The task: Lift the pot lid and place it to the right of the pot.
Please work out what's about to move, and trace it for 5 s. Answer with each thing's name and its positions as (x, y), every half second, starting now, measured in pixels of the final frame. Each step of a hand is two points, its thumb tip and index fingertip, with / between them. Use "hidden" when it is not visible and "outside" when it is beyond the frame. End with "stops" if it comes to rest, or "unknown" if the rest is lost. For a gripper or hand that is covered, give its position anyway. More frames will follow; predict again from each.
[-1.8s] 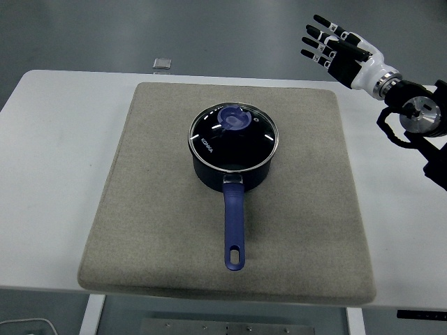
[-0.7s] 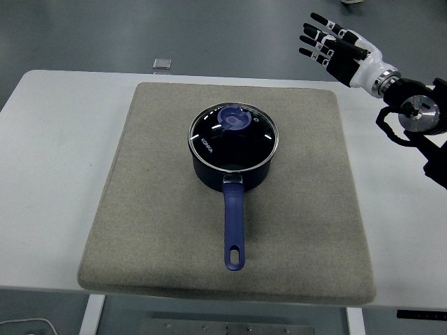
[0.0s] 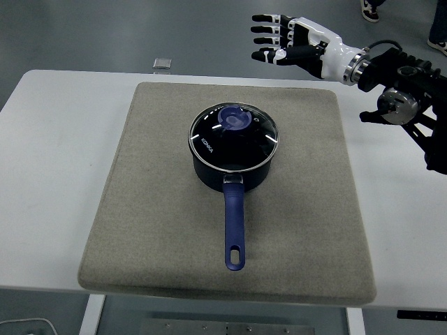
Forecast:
white and black robot hand: (252, 55)/(252, 18) (245, 94)/(225, 55) (249, 122)/(212, 90) (257, 133)/(214, 111) (255, 135)/(212, 115) (251, 133)/(211, 115) (246, 133)/(209, 115) (246, 134)/(211, 114) (245, 134)/(212, 115) (243, 135)/(215, 117) (243, 135)/(216, 118)

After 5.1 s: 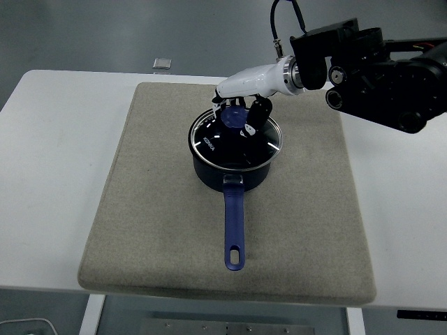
glass pot lid with blue knob: (237, 138) (235, 140) (234, 140) (234, 140) (236, 140) (244, 124) (270, 111) (287, 106) (303, 103) (312, 114) (309, 124)
white and black robot hand: (243, 135)/(216, 118) (242, 136)/(209, 121) (246, 137)/(209, 120) (247, 136)/(212, 119) (248, 135)/(216, 116) (257, 118)/(226, 102) (280, 106)/(255, 88) (295, 102)/(274, 83) (311, 100)/(292, 81) (319, 111)/(302, 93) (316, 122)/(298, 103)

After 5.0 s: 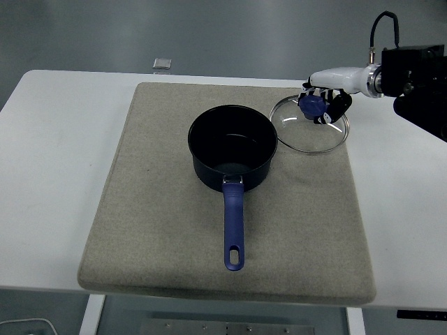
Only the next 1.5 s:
glass pot lid with blue knob: (309, 124) (306, 132) stops
white and black robot hand: (316, 121)/(299, 103) (315, 128)/(290, 97) (289, 106)/(275, 67) (287, 59)/(289, 24)

